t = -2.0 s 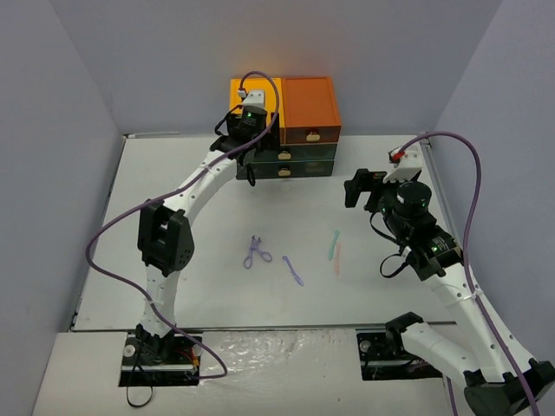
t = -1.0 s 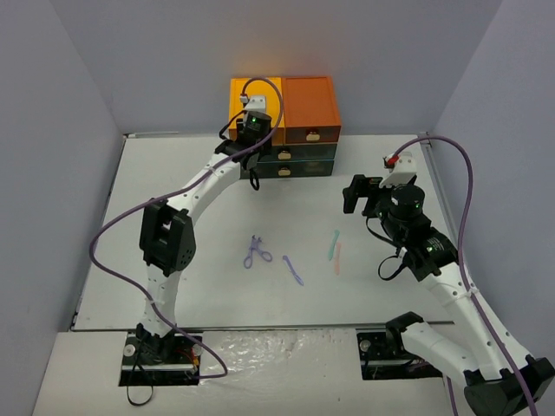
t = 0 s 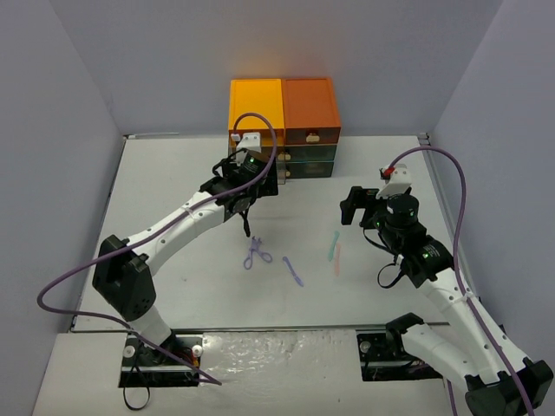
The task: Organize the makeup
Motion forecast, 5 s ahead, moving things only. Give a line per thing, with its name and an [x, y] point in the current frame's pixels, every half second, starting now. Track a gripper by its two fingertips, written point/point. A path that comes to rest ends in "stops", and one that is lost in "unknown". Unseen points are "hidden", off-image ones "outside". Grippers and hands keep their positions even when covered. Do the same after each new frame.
purple scissor-handled eyelash curler: [257, 253] [257, 253] [257, 253] [257, 253] [251, 224] [249, 188] [255, 149] [263, 159] stops
left gripper: [226, 162]/[274, 161] [213, 195]/[259, 194] [220, 228]/[257, 231] [230, 230]/[258, 232] [231, 207]/[247, 208] [235, 175]/[242, 175] [236, 128]/[253, 128] [223, 120]/[266, 120] [245, 196]/[290, 202] [268, 231]/[304, 238] [274, 236]/[304, 240]
right gripper: [345, 224]/[387, 225] [345, 226]/[386, 228] [343, 228]/[384, 230] [343, 229]/[384, 231] [342, 228]/[382, 230] [341, 228]/[381, 230] [341, 229]/[381, 230] [340, 231]/[380, 232] [339, 232]/[378, 233] [340, 234]/[379, 236] [342, 236]/[381, 238]

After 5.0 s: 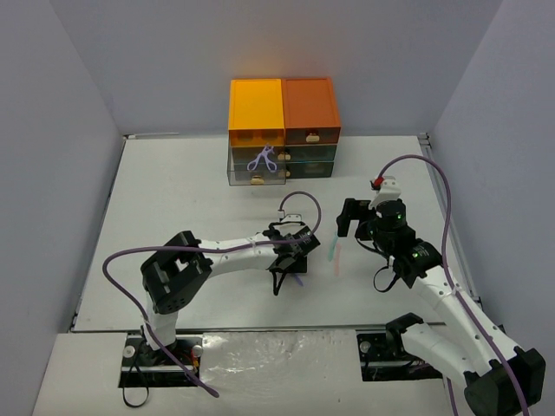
purple makeup stick: [293, 271] [281, 275] [274, 210] [249, 138] [247, 154] stops
pink makeup stick: [337, 260] [337, 260] [337, 260] [337, 260] [337, 260] [337, 260] [337, 260] [337, 260] [337, 260] [339, 258] [319, 159]
left gripper: [273, 235]/[305, 239] [278, 251]/[285, 252] [268, 185]/[275, 186] [244, 112]/[251, 112] [222, 102]/[265, 104] [170, 126]/[219, 127] [157, 179]/[208, 181] [148, 193]/[199, 192] stops
right gripper: [342, 236]/[381, 237] [343, 237]/[382, 238] [341, 237]/[379, 238] [339, 237]/[376, 240] [334, 247]/[366, 250] [324, 260]/[353, 262] [323, 265]/[348, 265] [330, 267]/[344, 267] [329, 253]/[344, 254] [335, 254]/[341, 254] [321, 176]/[327, 176]

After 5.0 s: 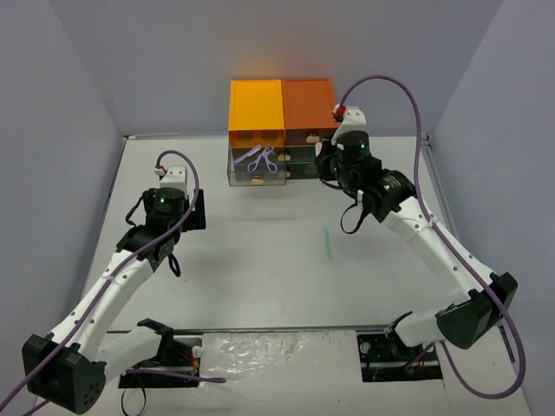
small clear drawer with gold handle: [257, 166] [257, 166] [257, 166] [257, 166] [257, 166] [257, 166] [257, 166] [257, 166] [257, 166] [257, 162] [257, 138]
pink makeup stick: [319, 159] [270, 162] [265, 179] [265, 179] [265, 179] [265, 179] [265, 179] [265, 179] [265, 179] [265, 177] hidden
teal makeup stick: [328, 244] [328, 244] [328, 244] [328, 244] [328, 244] [318, 229] [290, 184] [262, 139] [250, 158] hidden hidden
left gripper: [148, 192]/[199, 191] [145, 190]/[197, 188] [142, 189]/[197, 186] [143, 190]/[197, 187] [143, 190]/[197, 187] [144, 191]/[198, 188] [147, 191]/[200, 189] [150, 191]/[202, 190] [182, 168]/[229, 169] [202, 146]/[251, 150] [214, 118]/[261, 120]
right gripper: [321, 176]/[327, 176] [265, 155]/[282, 155] [307, 172]/[345, 173] [313, 198]/[341, 199] [320, 226]/[336, 227] [316, 230]/[324, 230] [289, 189]/[296, 189] [263, 147]/[269, 147] [302, 152]/[337, 154] [347, 179]/[395, 182] [352, 206]/[399, 207]

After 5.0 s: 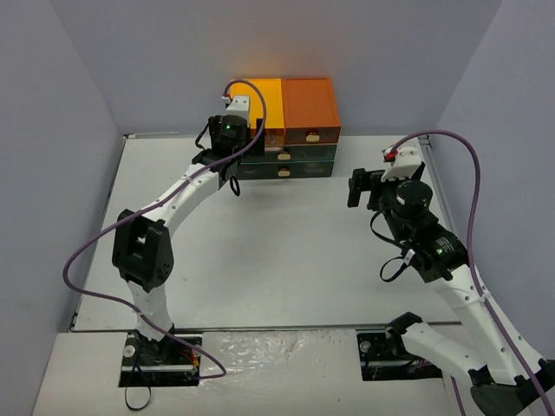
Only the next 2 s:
left gripper: [214, 118]/[261, 120] [207, 118]/[255, 120] [168, 137]/[223, 136] [107, 183]/[171, 176] [94, 211]/[158, 200]
right gripper: [352, 206]/[399, 207] [355, 208]/[403, 209] [364, 209]/[413, 210] [376, 209]/[428, 212] [379, 211]/[432, 215]

